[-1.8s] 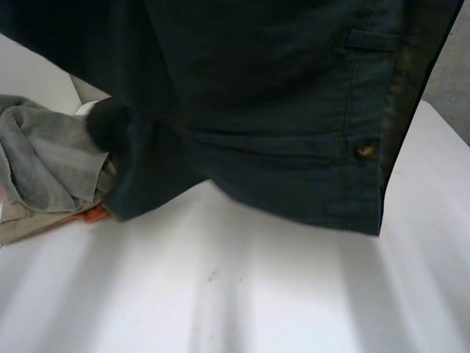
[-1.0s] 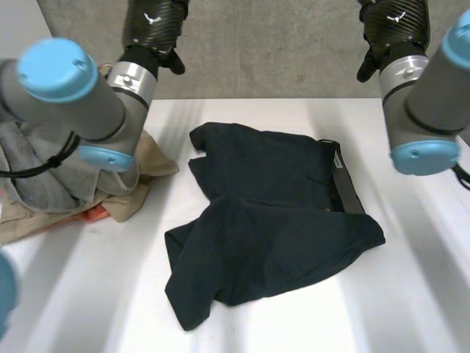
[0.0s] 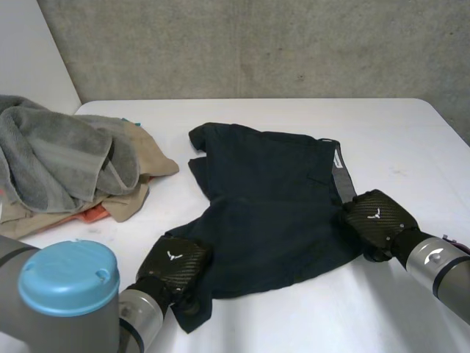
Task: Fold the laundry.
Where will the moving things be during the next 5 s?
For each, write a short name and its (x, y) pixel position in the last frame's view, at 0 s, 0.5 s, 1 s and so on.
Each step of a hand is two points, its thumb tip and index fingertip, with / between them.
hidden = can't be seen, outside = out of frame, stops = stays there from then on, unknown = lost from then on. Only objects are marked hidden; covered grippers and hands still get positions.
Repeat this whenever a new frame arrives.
dark green shorts: (269, 218) (268, 223) (268, 227) (264, 221) (273, 165) (305, 44) (275, 141) (294, 261) (295, 242) (296, 223) (306, 210)
left robot hand: (192, 309)/(209, 259) (191, 271)/(211, 226) (189, 234)/(212, 193) (184, 206)/(208, 165) (180, 193)/(203, 151) outside (187, 147)/(210, 97) (180, 335)/(209, 294) (196, 271)/(226, 220) (212, 207)/(243, 145) (222, 156)/(254, 82)
right robot hand: (369, 256)/(343, 218) (380, 265)/(349, 214) (391, 274)/(355, 210) (404, 240)/(373, 188) (413, 202)/(388, 168) outside (365, 143)/(346, 114) (420, 290)/(382, 257) (414, 272)/(383, 239) (407, 254)/(384, 221) (410, 227)/(392, 195)

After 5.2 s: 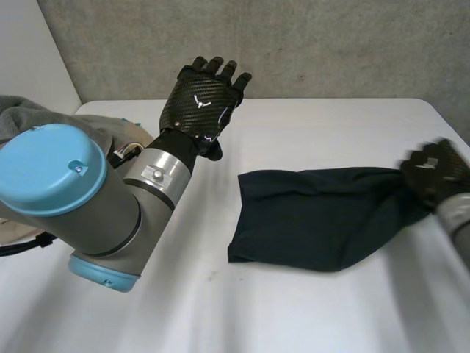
dark green shorts: (323, 215) (266, 224) (266, 224) (268, 228) (271, 225) (320, 201) (401, 166) (433, 152) stops
gray towel: (60, 156) (60, 156) (60, 156) (60, 156) (60, 156) (60, 156) (60, 156) (60, 156) (59, 156) (123, 147) (293, 235)
left robot hand: (217, 157)/(248, 76) (209, 135)/(232, 46) (245, 218)/(262, 148) (241, 196)/(265, 122) (264, 181)/(314, 101) (288, 174)/(359, 87) (302, 170)/(379, 76) (198, 118)/(236, 29) (91, 117)/(98, 68) (143, 104)/(140, 71) (247, 219)/(267, 155)
right robot hand: (426, 202)/(404, 173) (268, 188)/(237, 135) (319, 215)/(297, 154) (333, 220)/(313, 155) (325, 234)/(312, 188) outside outside (452, 125)/(412, 60) (409, 171)/(375, 105) (390, 196)/(361, 128) (392, 204)/(365, 136)

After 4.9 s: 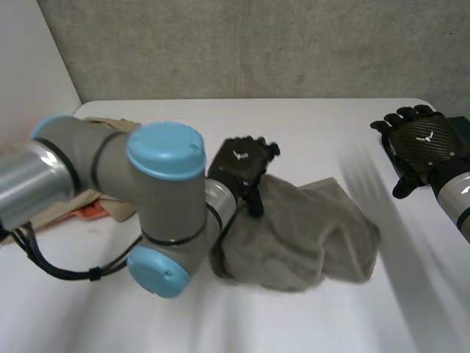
gray towel: (294, 235) (291, 235) (267, 114) (237, 90) (216, 183) (210, 149) (225, 131) (245, 205) (246, 106) (247, 115) (249, 162)
yellow and black reacher tool: hidden hidden hidden hidden (387, 108) (353, 105) (394, 59) hidden hidden hidden hidden
left robot hand: (258, 213)/(278, 151) (205, 241)/(224, 173) outside outside (205, 125)/(222, 92) outside (197, 90)/(213, 50) (219, 229)/(246, 187) (177, 81)/(192, 53) (160, 86)/(176, 53) (154, 150)/(175, 105)
right robot hand: (397, 194)/(372, 125) (375, 244)/(341, 179) (367, 125)/(347, 81) (347, 95)/(330, 49) (299, 183)/(270, 119) (288, 118)/(277, 79) (303, 82)/(294, 22) (288, 185)/(245, 132) (315, 55)/(297, 31) (324, 78)/(305, 50) (325, 153)/(297, 112)

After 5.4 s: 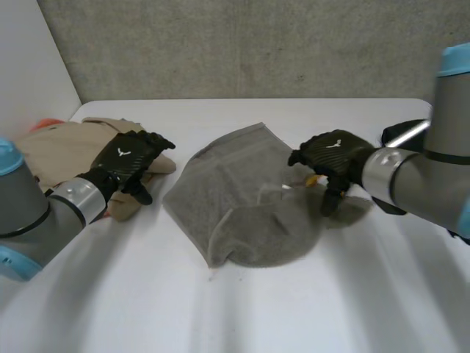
gray towel: (250, 200) (219, 149) (219, 150) (219, 150) (219, 150) (221, 147) (228, 162) (268, 183) (317, 199) (322, 207) (317, 195)
yellow and black reacher tool: (386, 147) (330, 42) hidden hidden hidden hidden hidden hidden hidden hidden hidden
left robot hand: (148, 201)/(174, 146) (147, 199)/(173, 146) (159, 201)/(181, 151) (185, 140)/(204, 94) (168, 173)/(191, 136) (163, 177)/(182, 151) (210, 141)/(226, 115) (256, 164)/(277, 131) (278, 209)/(304, 165) (249, 222)/(275, 153) (213, 218)/(236, 156)
right robot hand: (326, 213)/(290, 162) (293, 182)/(262, 131) (281, 223)/(243, 176) (294, 201)/(276, 142) (303, 221)/(289, 159) (307, 243)/(291, 183) (284, 210)/(275, 171) (303, 186)/(290, 150) (351, 204)/(326, 152) (346, 279)/(321, 223) (324, 222)/(313, 198)

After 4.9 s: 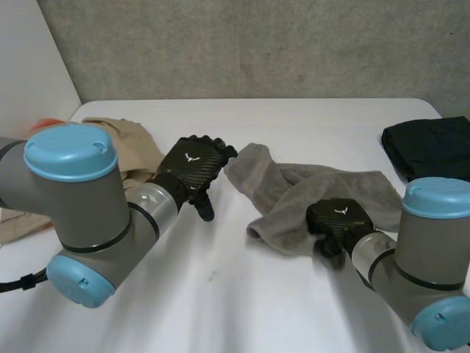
gray towel: (319, 204) (308, 162) (279, 210) (234, 175) (235, 193) (236, 208) (236, 214) (236, 219) (220, 195) (232, 189) (251, 193)
left robot hand: (209, 218)/(236, 154) (229, 221)/(239, 162) (253, 228)/(257, 191) (182, 126)/(190, 99) (187, 165)/(193, 116) (193, 196)/(199, 135) (209, 197)/(217, 157) (224, 197)/(235, 179) (211, 132)/(228, 110) (189, 162)/(203, 131) (173, 217)/(182, 180)
right robot hand: (322, 250)/(311, 228) (334, 109)/(320, 77) (312, 141)/(301, 114) (356, 154)/(345, 136) (293, 142)/(275, 105) (251, 141)/(229, 87) (296, 182)/(273, 126) (342, 223)/(318, 164) (295, 206)/(279, 173) (314, 203)/(295, 168) (342, 221)/(316, 177)

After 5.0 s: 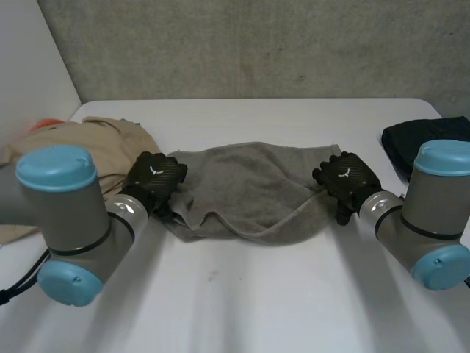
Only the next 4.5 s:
gray towel: (251, 193) (251, 193) (258, 169) (272, 145) (277, 91) (264, 114) (257, 178) (257, 178) (272, 212) (288, 212)
left robot hand: (173, 217)/(182, 180) (162, 227)/(187, 191) (141, 189)/(162, 158) (125, 122)/(129, 99) (123, 70)/(129, 54) (129, 145)/(137, 114) (149, 220)/(176, 181) (160, 207)/(192, 180) (129, 252)/(150, 228) (130, 206)/(141, 179)
right robot hand: (342, 221)/(316, 177) (350, 220)/(325, 185) (387, 178)/(367, 152) (434, 117)/(420, 96) (439, 62)/(427, 49) (404, 127)/(390, 108) (373, 211)/(356, 185) (372, 213)/(356, 188) (426, 248)/(399, 223) (436, 209)/(412, 189)

